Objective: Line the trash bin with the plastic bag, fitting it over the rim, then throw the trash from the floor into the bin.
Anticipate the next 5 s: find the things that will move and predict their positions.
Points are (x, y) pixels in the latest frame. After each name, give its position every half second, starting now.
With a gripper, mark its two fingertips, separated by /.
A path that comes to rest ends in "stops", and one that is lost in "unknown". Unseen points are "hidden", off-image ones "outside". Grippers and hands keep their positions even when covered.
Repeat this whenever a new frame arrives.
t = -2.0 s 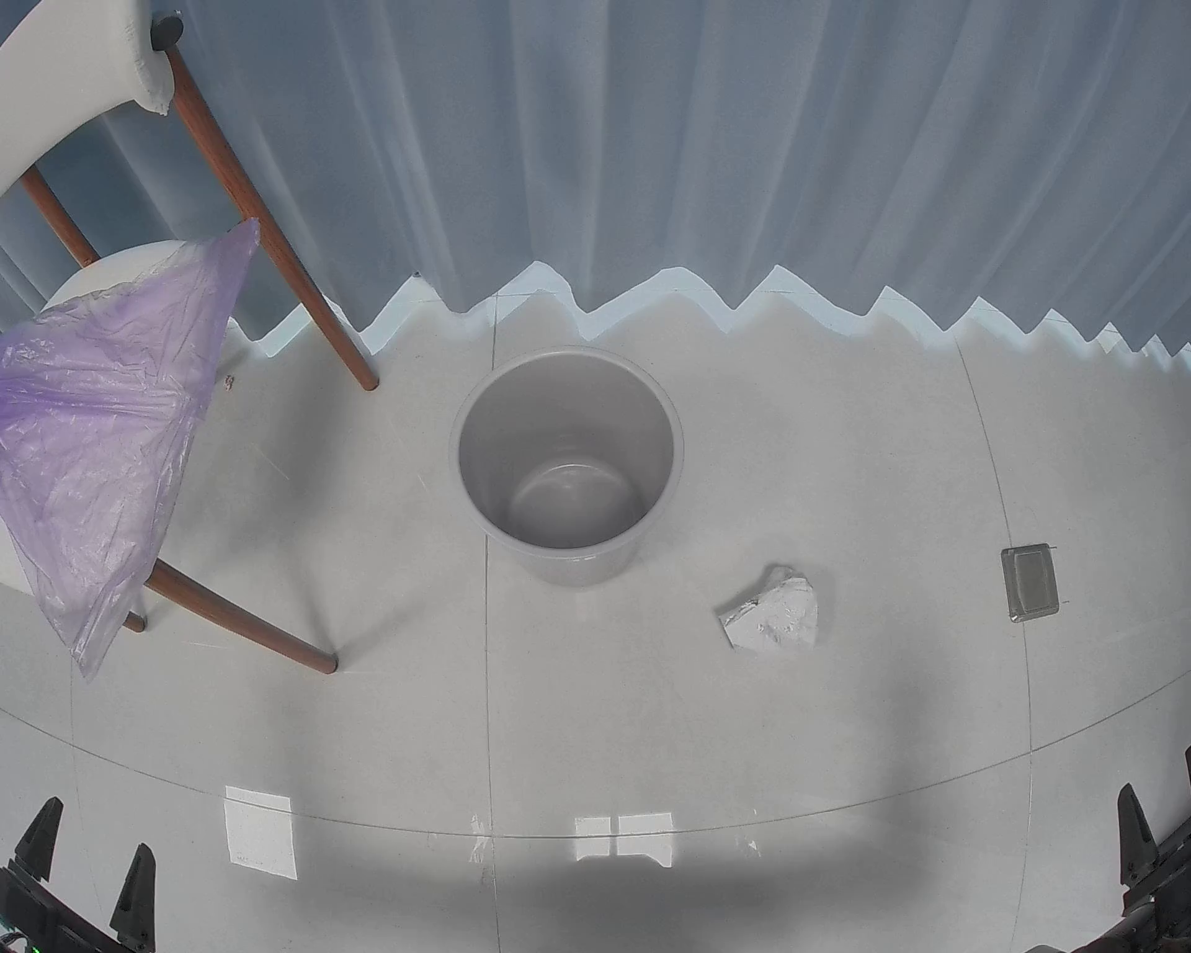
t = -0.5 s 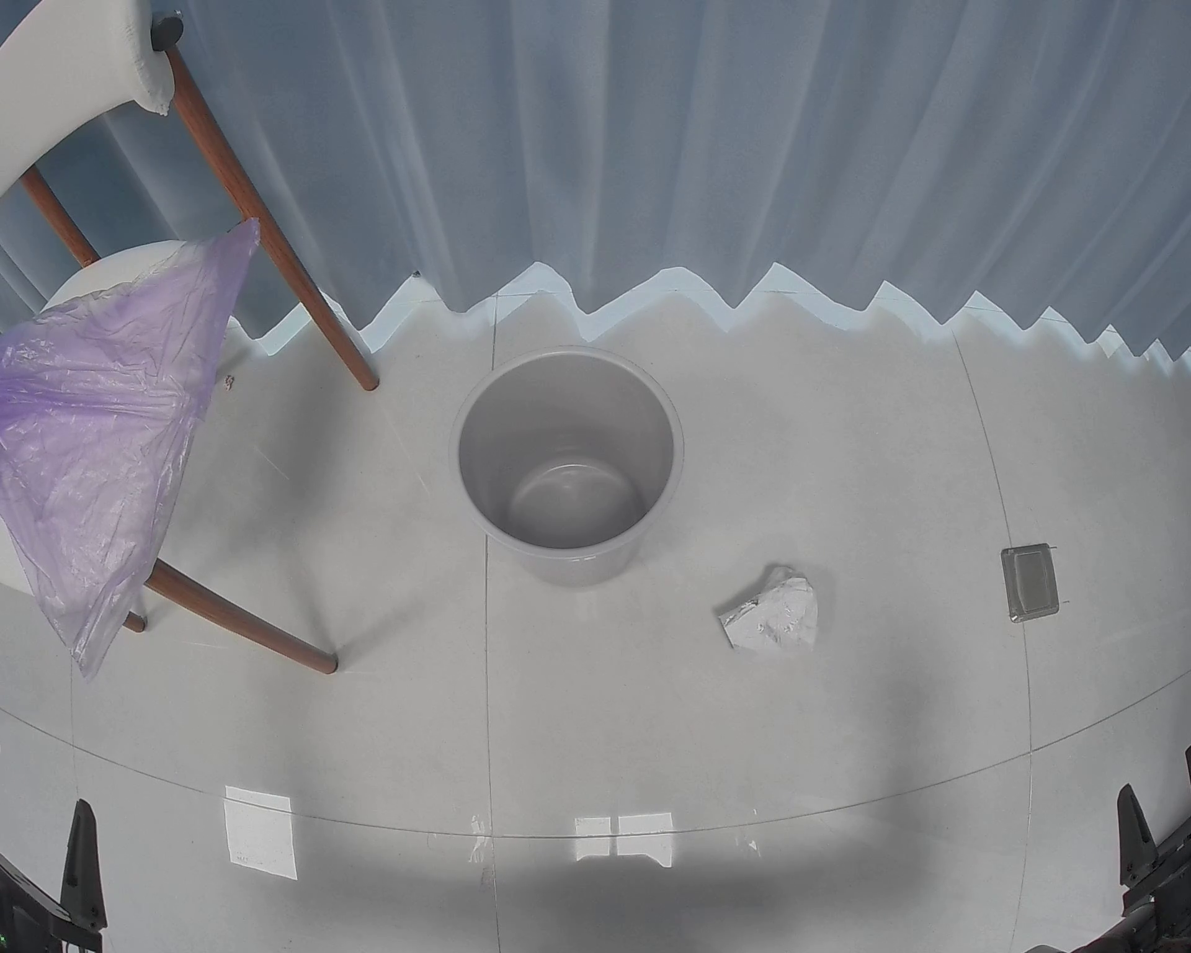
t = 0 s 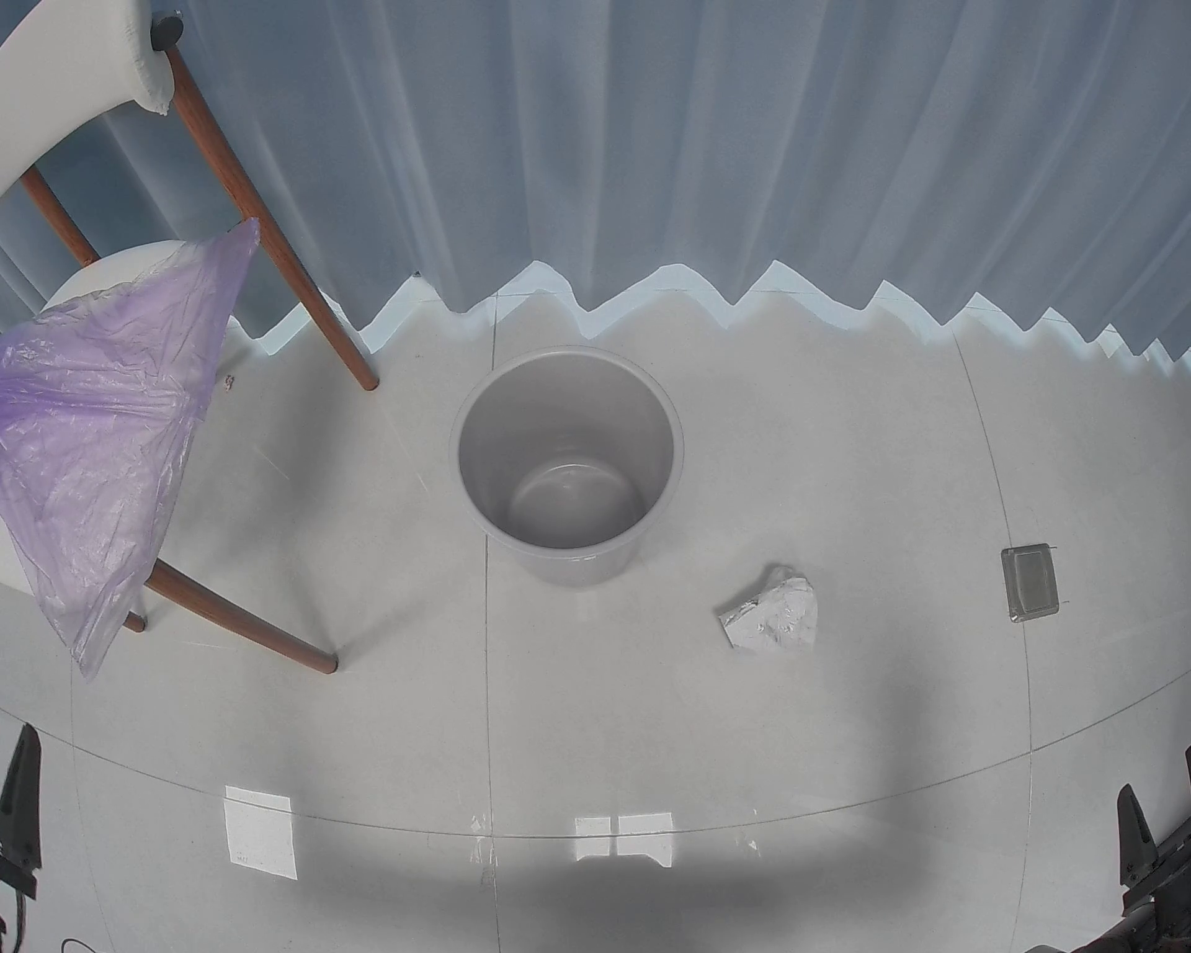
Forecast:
robot's left gripper: outside/(29, 731) outside/(52, 590) (84, 432)/(167, 496) (157, 400)/(266, 470) (176, 398)/(305, 462) (180, 379)/(303, 459) (157, 400)/(261, 474) (131, 400)/(225, 463) (141, 380)/(230, 438) (145, 379)/(230, 436) (183, 401)/(187, 404)

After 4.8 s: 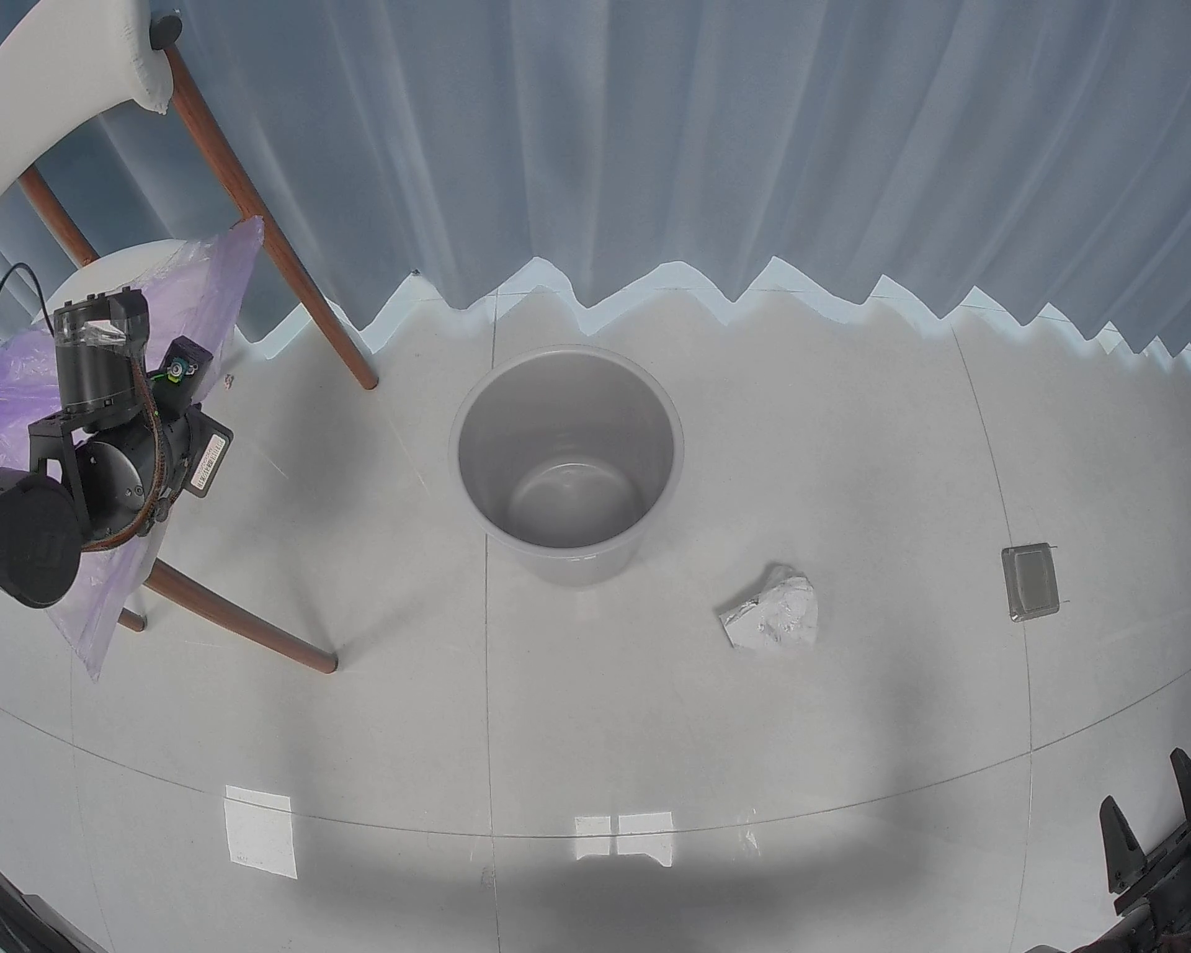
purple plastic bag: (114, 426) (115, 431) (117, 436) (97, 415) (104, 385) (158, 324) (194, 339) (231, 354) (391, 393) (398, 410) (394, 391)
robot's left gripper: (181, 399)/(193, 407) (171, 412)/(175, 413) (173, 452)/(176, 449) (120, 391)/(121, 385) (108, 341)/(108, 335) (156, 179)/(154, 172) (199, 69)/(195, 60) (240, 23)/(234, 14) (295, 129)/(290, 121) (305, 214)/(301, 208) (374, 241)/(371, 235)

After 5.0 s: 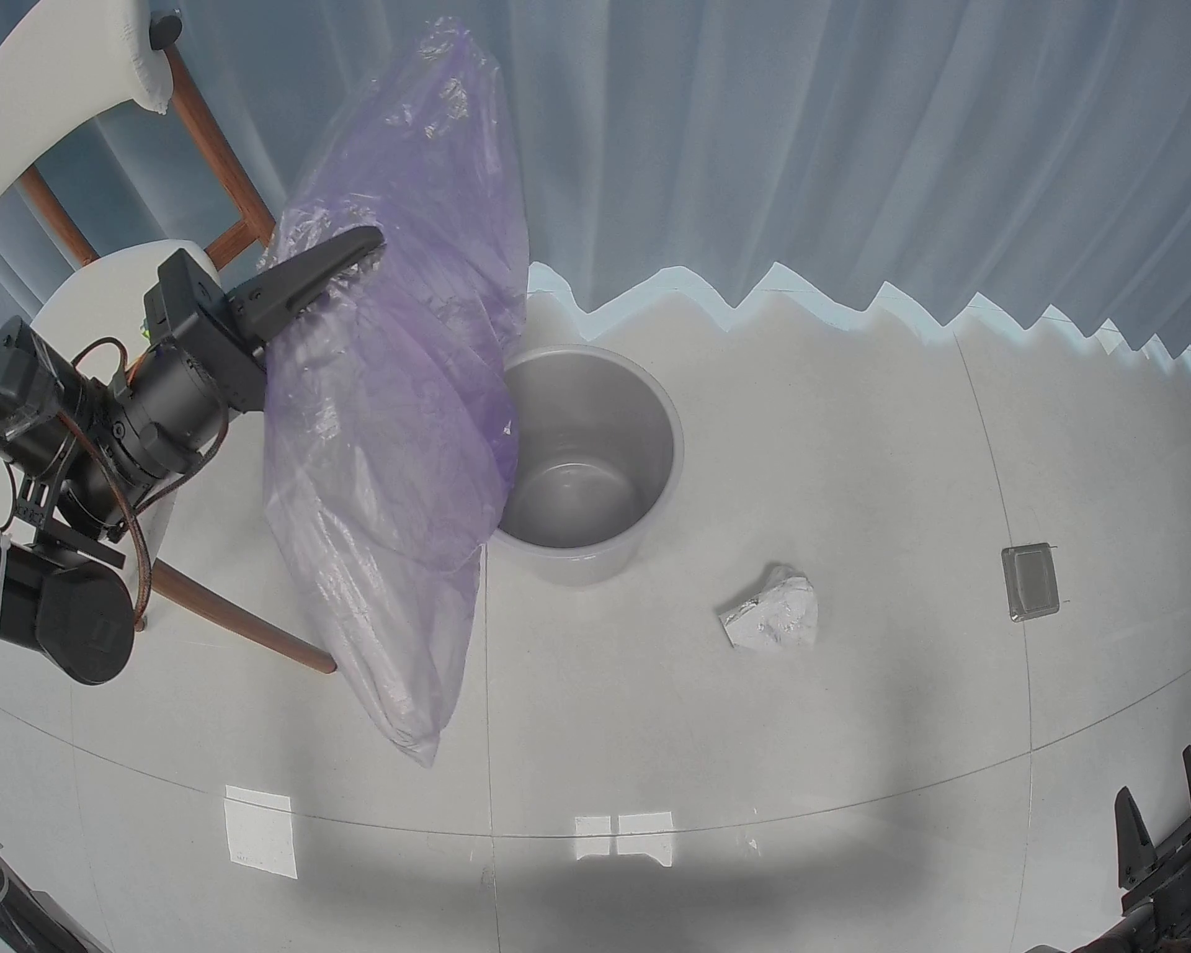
purple plastic bag: (394, 391) (431, 390) (460, 390) (462, 397) (465, 403) (467, 410) (473, 417) (479, 425) (474, 450) (479, 483) (483, 485)
robot's left gripper: (374, 241)/(371, 235) (418, 236)/(415, 230) (436, 251)/(434, 246) (451, 270)/(449, 266) (453, 276)/(451, 271) (452, 295)/(450, 290) (454, 329)/(451, 325) (452, 331)/(451, 328) (459, 356)/(458, 353) (458, 435)/(460, 434) (437, 418)/(439, 415)

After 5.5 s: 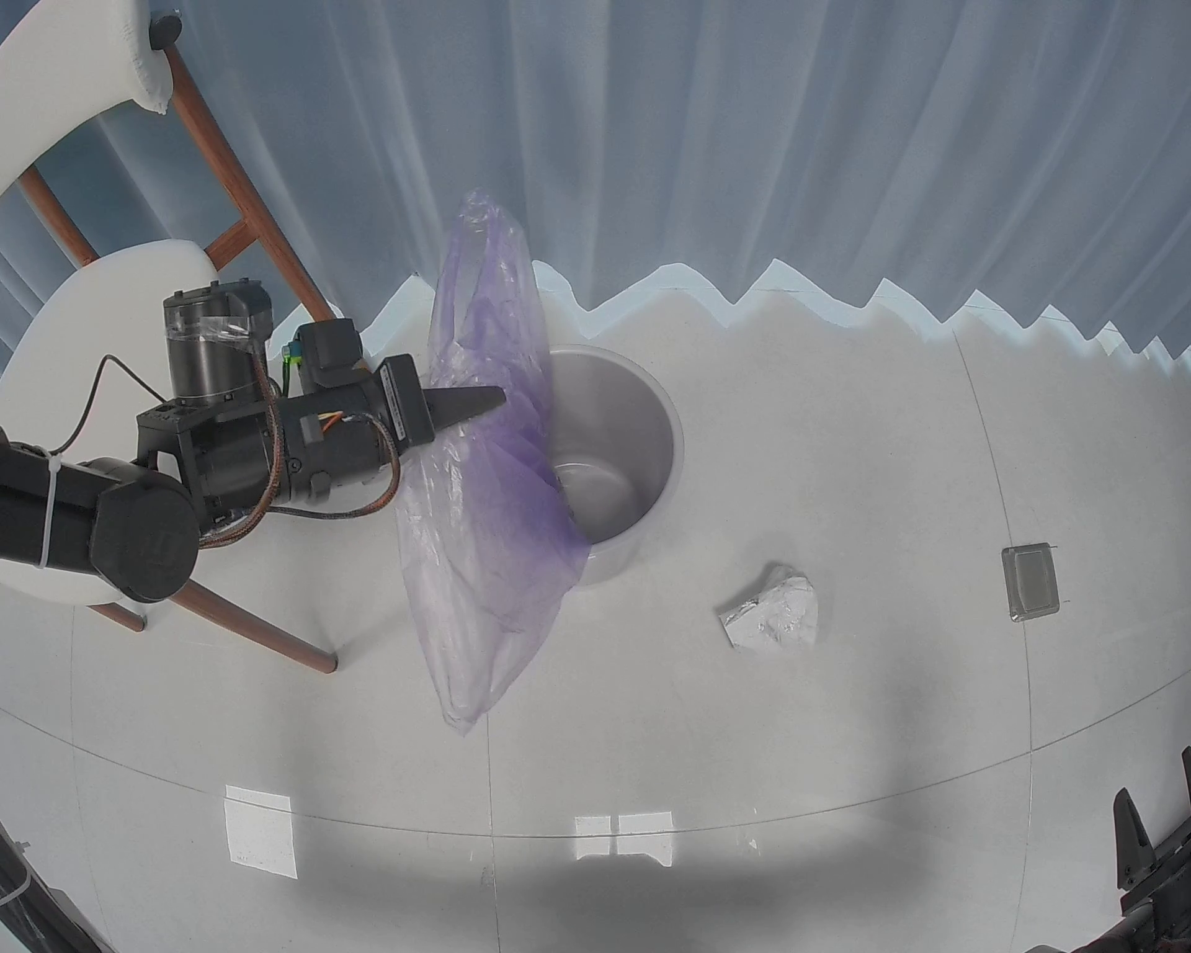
purple plastic bag: (488, 478) (505, 495) (507, 493) (518, 491) (531, 491) (537, 493) (539, 493) (542, 494) (546, 498) stops
robot's left gripper: (498, 400)/(501, 397) (519, 462)/(523, 460) (518, 462)/(522, 462) (553, 480)/(558, 482) (568, 507)/(574, 509) (571, 513)/(576, 515) (570, 516)/(575, 519) (577, 524)/(582, 527) (569, 536)/(574, 539) stops
robot's right gripper: (1124, 794)/(1185, 757) (1144, 777)/outside (1158, 629)/(1178, 636) (1011, 493)/(1039, 535) (863, 418)/(920, 466) (737, 414)/(817, 443) (656, 357)/(748, 388) (616, 347)/(709, 376) (615, 353)/(707, 381) (619, 360)/(708, 387) (648, 372)/(653, 374)

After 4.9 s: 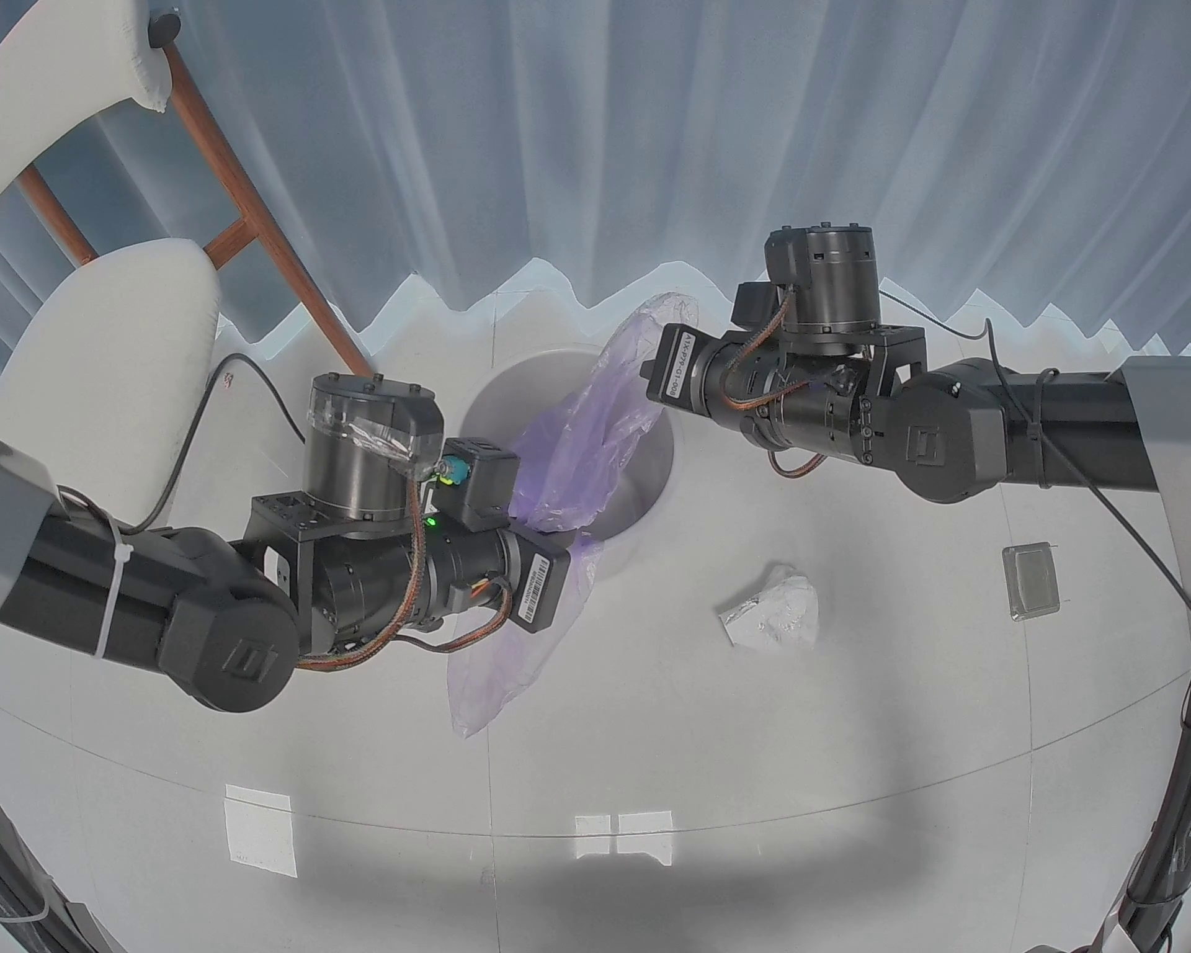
purple plastic bag: (555, 499) (552, 500) (543, 505) (537, 499) (534, 494) (537, 490) (539, 483) (539, 475) (537, 468) (539, 459) (538, 427)
robot's left gripper: (566, 529)/(571, 532) (557, 524)/(562, 527) (507, 506)/(561, 534) (476, 485)/(582, 535) (385, 486)/(485, 515) (371, 499)/(467, 519) (363, 509)/(457, 529) (336, 506)/(426, 519) (340, 507)/(428, 519) (402, 520)/(446, 527) (454, 446)/(458, 445)
robot's right gripper: (649, 374)/(654, 376) (649, 367)/(655, 369) (653, 367)/(658, 369) (654, 367)/(660, 369) (653, 361)/(658, 363) (667, 355)/(672, 358) (668, 349)/(673, 351) (669, 350)/(674, 352) (670, 344)/(674, 347) (670, 340)/(675, 343) (671, 318)/(675, 320)

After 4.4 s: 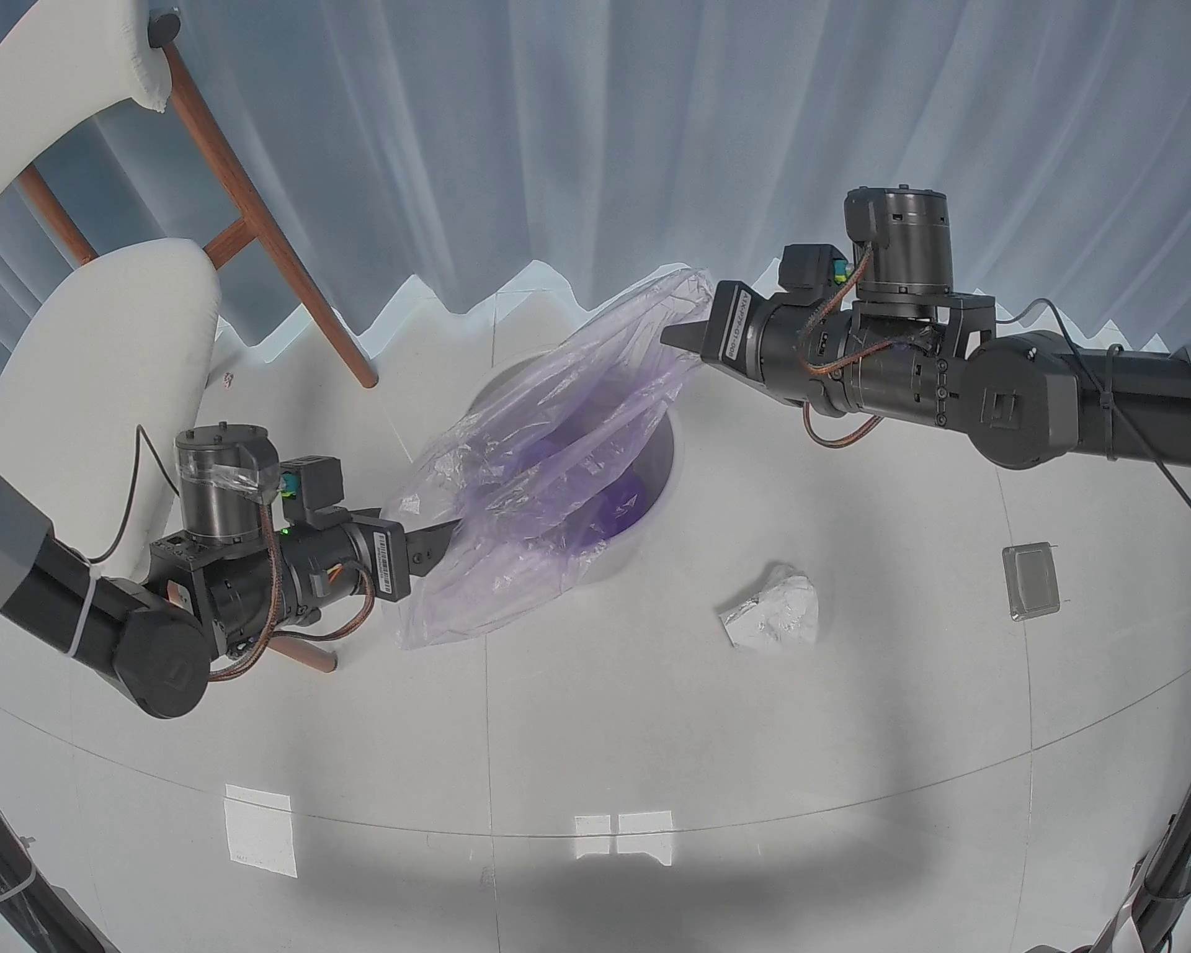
purple plastic bag: (540, 465) (538, 433) (537, 401) (537, 388) (543, 397) (548, 396) (549, 400) (550, 401) (556, 390) (573, 434) (596, 472)
robot's left gripper: (385, 513)/(461, 526) (450, 468)/(454, 467) (447, 360)/(450, 357) (456, 368)/(460, 366) (468, 369)/(472, 366) (477, 368)/(481, 365) (480, 367)/(483, 364) (455, 360)/(459, 357) (424, 363)/(427, 359) (409, 363)/(411, 359) (477, 363)/(480, 359)
robot's right gripper: (669, 341)/(674, 343) (670, 329)/(675, 331) (674, 290)/(678, 292) (663, 330)/(683, 343) (640, 359)/(704, 443) (581, 374)/(650, 465) (570, 446)/(623, 504) (623, 471)/(628, 474) (685, 394)/(689, 396) (716, 498)/(720, 500) (722, 589)/(726, 590)

